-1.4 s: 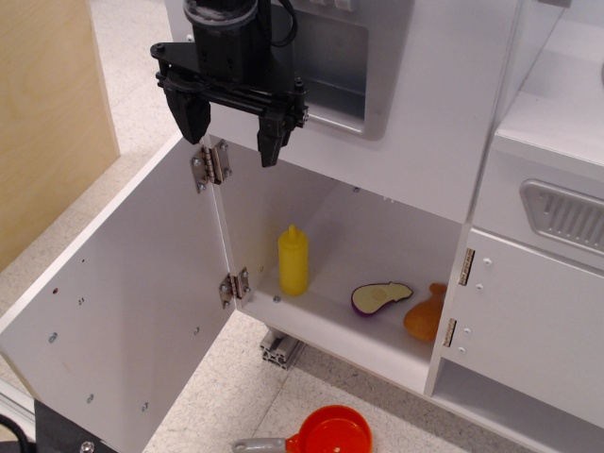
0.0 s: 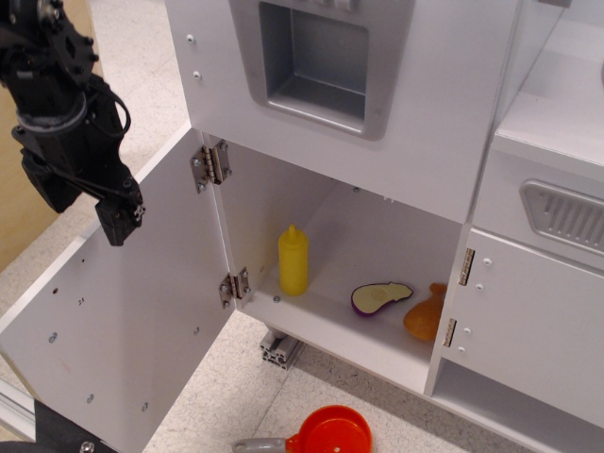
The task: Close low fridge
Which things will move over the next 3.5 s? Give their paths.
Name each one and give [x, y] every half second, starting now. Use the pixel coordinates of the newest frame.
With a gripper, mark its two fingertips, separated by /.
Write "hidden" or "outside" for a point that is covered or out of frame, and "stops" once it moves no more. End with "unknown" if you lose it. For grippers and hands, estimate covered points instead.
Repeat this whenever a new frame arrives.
white lower fridge door: [134, 302] [152, 310] [171, 318] [204, 318] [248, 313] [282, 309] [295, 303] [311, 291]
black robot gripper: [59, 211]/[116, 245] [88, 235]/[149, 265] [117, 259]/[181, 285] [137, 269]/[202, 295] [150, 268]/[216, 299] [168, 277]/[231, 311] [214, 282]/[275, 309] [248, 286]/[307, 308]

